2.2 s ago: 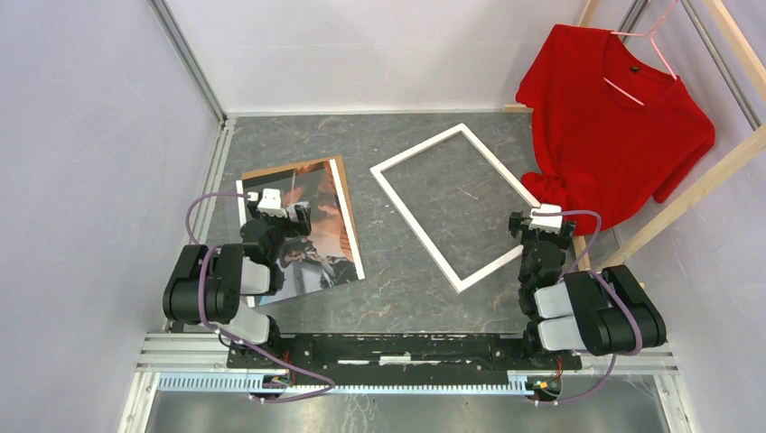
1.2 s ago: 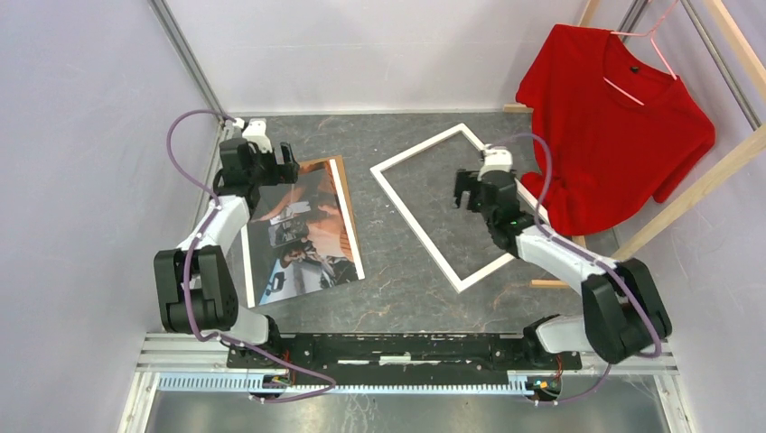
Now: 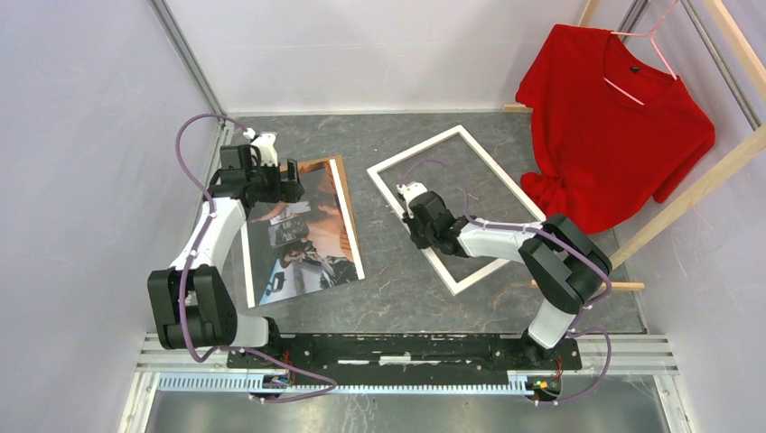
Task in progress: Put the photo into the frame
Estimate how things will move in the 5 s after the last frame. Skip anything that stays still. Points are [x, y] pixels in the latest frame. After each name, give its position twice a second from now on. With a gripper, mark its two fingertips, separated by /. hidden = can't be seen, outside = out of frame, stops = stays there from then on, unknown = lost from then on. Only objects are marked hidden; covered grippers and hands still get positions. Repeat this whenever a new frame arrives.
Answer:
wooden picture frame: [457, 205] [435, 191] [398, 182] [366, 186] [361, 186] [368, 182] [381, 177] [402, 173] [416, 182] [420, 206] [423, 217]
robot's left gripper: [274, 189]/[303, 190] [291, 199]/[318, 202] [293, 184]/[320, 189] [293, 169]/[321, 175] [307, 147]/[335, 153] [324, 134]/[354, 141] [340, 129]/[368, 136] [346, 128]/[374, 138] [328, 187]/[352, 203] stops
robot's right gripper: [416, 235]/[420, 233] [386, 195]/[391, 194] [356, 170]/[361, 171] [337, 162]/[341, 165] [347, 148]/[355, 158] [355, 138]/[371, 145] [377, 139]/[390, 140] [411, 139]/[419, 139] [449, 154]/[456, 155] [467, 200]/[476, 200] [478, 222]/[485, 222]

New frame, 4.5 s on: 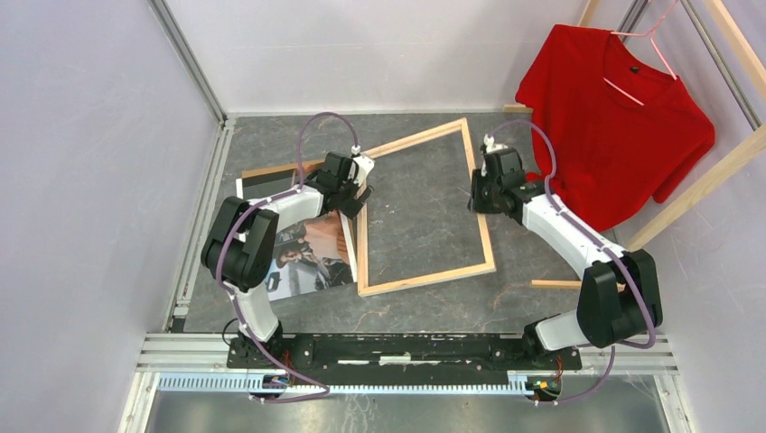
wooden picture frame: [420, 209] [424, 218] [425, 221] [428, 222] [430, 222] [430, 222] [430, 222] [432, 223] stops
robot's left gripper: [331, 189]/[354, 206] [330, 190]/[353, 207] [332, 190]/[354, 207] [335, 190]/[358, 208] [320, 169]/[345, 184] [203, 203]/[237, 209] [178, 242]/[212, 246] [181, 245]/[214, 249] [191, 242]/[224, 245] [199, 240]/[231, 245] [199, 240]/[231, 245]
robot's right gripper: [470, 205]/[478, 206] [478, 223]/[485, 223] [474, 224]/[492, 223] [469, 217]/[496, 215] [394, 210]/[422, 201] [323, 233]/[349, 222] [329, 239]/[356, 230] [313, 239]/[339, 233] [329, 253]/[354, 247] [326, 275]/[349, 271] [336, 295]/[360, 290]

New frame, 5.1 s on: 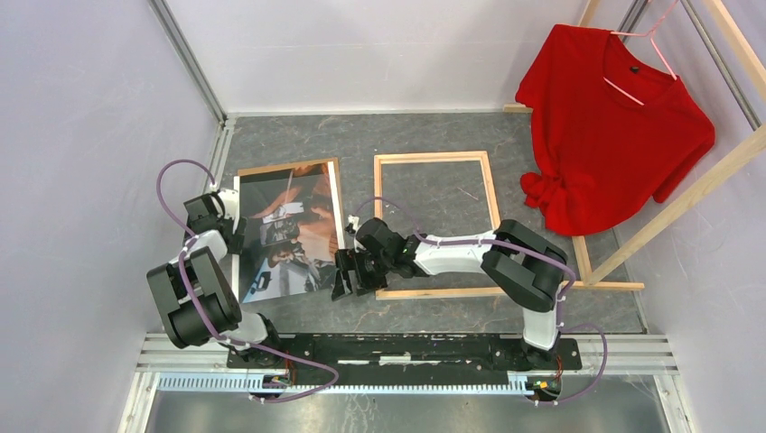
clear plastic sheet: [287, 231] [288, 231] [289, 231] [290, 230] [290, 230] [291, 229] [291, 228] [294, 228] [376, 210] [432, 210] [436, 213]
robot's left gripper: [199, 240]/[231, 245] [200, 242]/[232, 247] [201, 243]/[233, 248] [202, 244]/[234, 249] [202, 244]/[234, 250] [203, 245]/[234, 250] [203, 245]/[234, 250] [204, 246]/[235, 251] [227, 199]/[258, 211] [342, 192]/[365, 209] [334, 200]/[355, 220]
robot's right gripper: [334, 298]/[358, 293] [327, 300]/[348, 301] [320, 285]/[336, 287] [329, 276]/[344, 280] [325, 263]/[340, 268] [329, 233]/[340, 239] [323, 214]/[332, 218] [334, 223]/[334, 223] [410, 213]/[410, 213] [473, 215]/[473, 215] [475, 223]/[475, 223]

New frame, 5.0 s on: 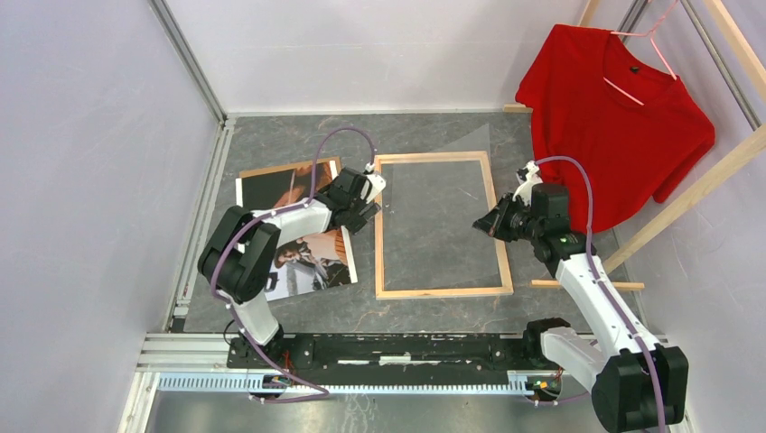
wooden picture frame: [438, 224] [434, 226] [426, 232] [417, 234] [405, 234] [398, 233] stops
printed photo: [292, 231] [262, 229] [254, 230] stops
brown backing board: [293, 225] [263, 223] [256, 224] stops
clear plastic sheet: [436, 213] [432, 218] [428, 226] [419, 228] [409, 230] [402, 230] [399, 225] [398, 218] [391, 212] [385, 202] [384, 231]
robot's left gripper: [331, 199]/[352, 219] [291, 197]/[312, 217] [344, 191]/[366, 207] [352, 216]/[369, 225] [337, 216]/[348, 222] [333, 216]/[344, 223] [332, 216]/[343, 222] [330, 215]/[341, 222] [289, 182]/[304, 184] [286, 204]/[300, 206] [290, 204]/[306, 207]
robot's right gripper: [474, 224]/[474, 224] [467, 236]/[467, 236] [466, 235]/[466, 235] [456, 238]/[456, 238] [449, 236]/[452, 237] [446, 232]/[454, 236] [443, 223]/[451, 228] [446, 216]/[446, 216] [436, 205]/[436, 205] [418, 191]/[418, 191] [422, 236]/[422, 236]

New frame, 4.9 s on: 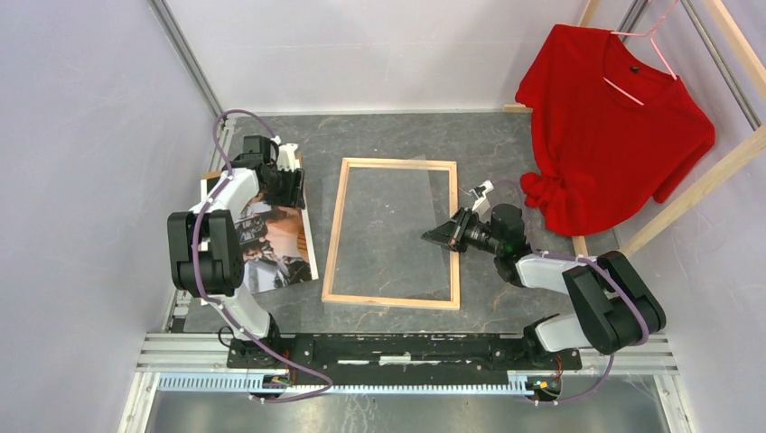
robot's left gripper: [289, 204]/[305, 206] [318, 223]/[332, 229] [315, 221]/[328, 228] [314, 222]/[326, 229] [313, 222]/[324, 230] [304, 197]/[325, 209] [304, 201]/[323, 212] [304, 207]/[323, 218] [309, 210]/[327, 221] stops
robot's right gripper: [422, 236]/[422, 236] [419, 241]/[428, 246] [413, 222]/[422, 228] [406, 202]/[413, 207] [408, 211]/[410, 212] [421, 218]/[421, 218] [426, 218]/[426, 218] [428, 218]/[428, 218] [428, 222]/[428, 222] [430, 226]/[430, 226] [432, 228]/[432, 228]

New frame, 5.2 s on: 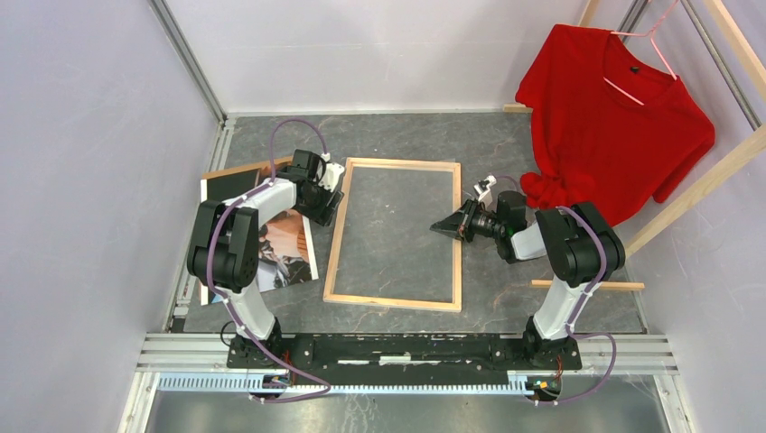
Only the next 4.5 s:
robot's right gripper: [432, 227]/[432, 227] [432, 223]/[432, 223] [429, 224]/[429, 224] [425, 219]/[432, 225] [426, 218]/[444, 223] [431, 218]/[457, 219] [433, 222]/[460, 222] [436, 214]/[463, 214] [434, 226]/[458, 225] [401, 228]/[422, 222]

